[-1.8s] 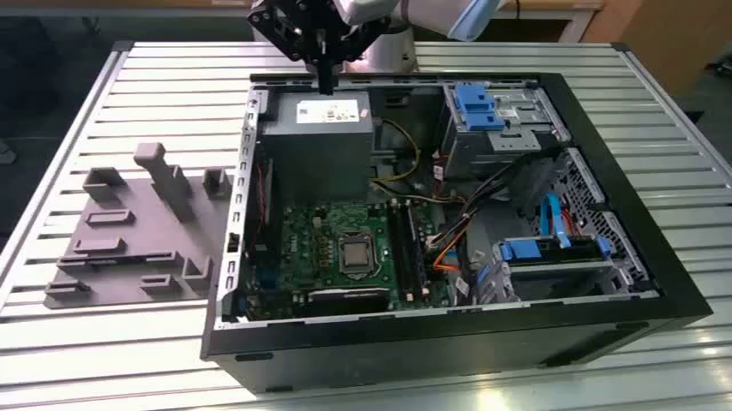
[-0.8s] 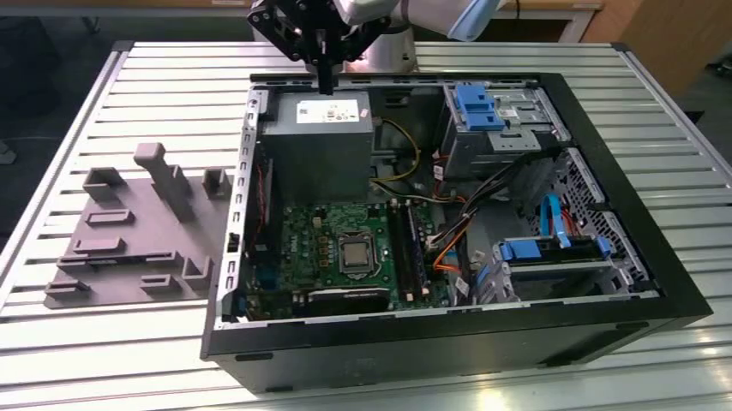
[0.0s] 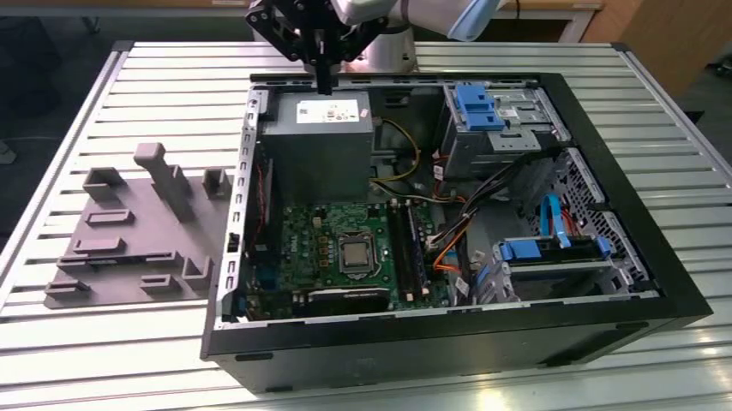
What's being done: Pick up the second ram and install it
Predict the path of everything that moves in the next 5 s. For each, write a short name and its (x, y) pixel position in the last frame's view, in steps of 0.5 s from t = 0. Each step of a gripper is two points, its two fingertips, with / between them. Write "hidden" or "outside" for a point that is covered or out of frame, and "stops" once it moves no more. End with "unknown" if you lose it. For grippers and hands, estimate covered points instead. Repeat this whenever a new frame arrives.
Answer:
gripper: (327, 95)/(326, 95) (324, 95)/(324, 95) (322, 95)/(322, 95) (321, 95)/(321, 95) (320, 95)/(319, 95) (318, 95)/(318, 95) (317, 95)/(317, 95) (316, 95)/(316, 95) (315, 95)/(314, 95) stops

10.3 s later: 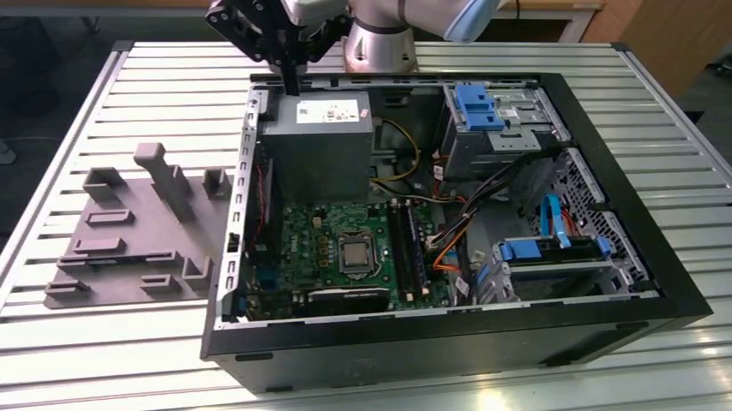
gripper: (295, 96)/(294, 96) (293, 96)/(292, 96) (290, 96)/(289, 96) (287, 96)/(286, 96) (285, 96)/(284, 96) (281, 96)/(281, 96) (278, 96)/(278, 96) (274, 97)/(274, 97) (268, 97)/(267, 97) (260, 97)/(259, 97) (247, 98)/(247, 98)

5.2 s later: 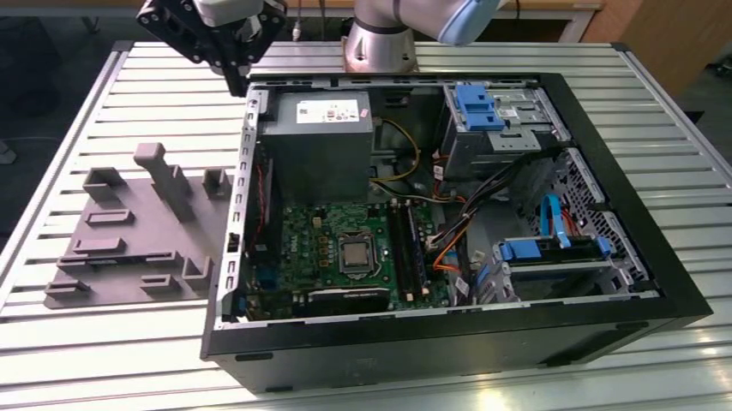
gripper: (242, 98)/(241, 98) (231, 98)/(230, 98) (227, 98)/(227, 98) (222, 98)/(221, 98) (214, 99)/(214, 99) (206, 99)/(205, 99) (199, 99)/(198, 99) (192, 99)/(191, 99) (183, 100)/(183, 100) (175, 100)/(175, 100) (168, 100)/(167, 100)

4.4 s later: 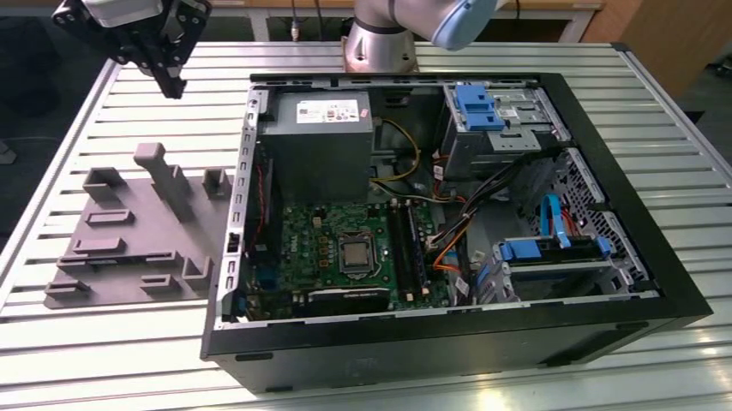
gripper: (177, 100)/(176, 100) (170, 100)/(169, 100) (163, 100)/(163, 100) (158, 100)/(157, 100) (154, 100)/(154, 100) (150, 100)/(149, 100) (145, 101)/(145, 101) (141, 101)/(140, 101) (136, 101)/(135, 101) (130, 101)/(130, 101) (125, 101)/(125, 101)

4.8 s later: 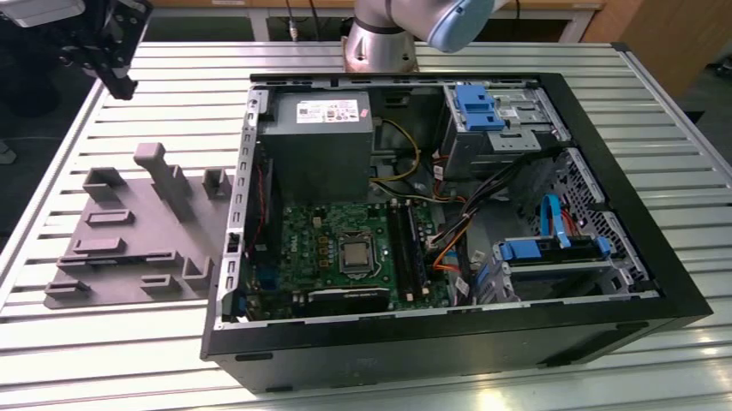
gripper: (127, 101)/(126, 101) (122, 101)/(121, 101) (117, 101)/(116, 101) (112, 101)/(112, 101) (107, 102)/(106, 102) (102, 102)/(102, 102) (98, 102)/(97, 102) (94, 102)/(93, 102) stops

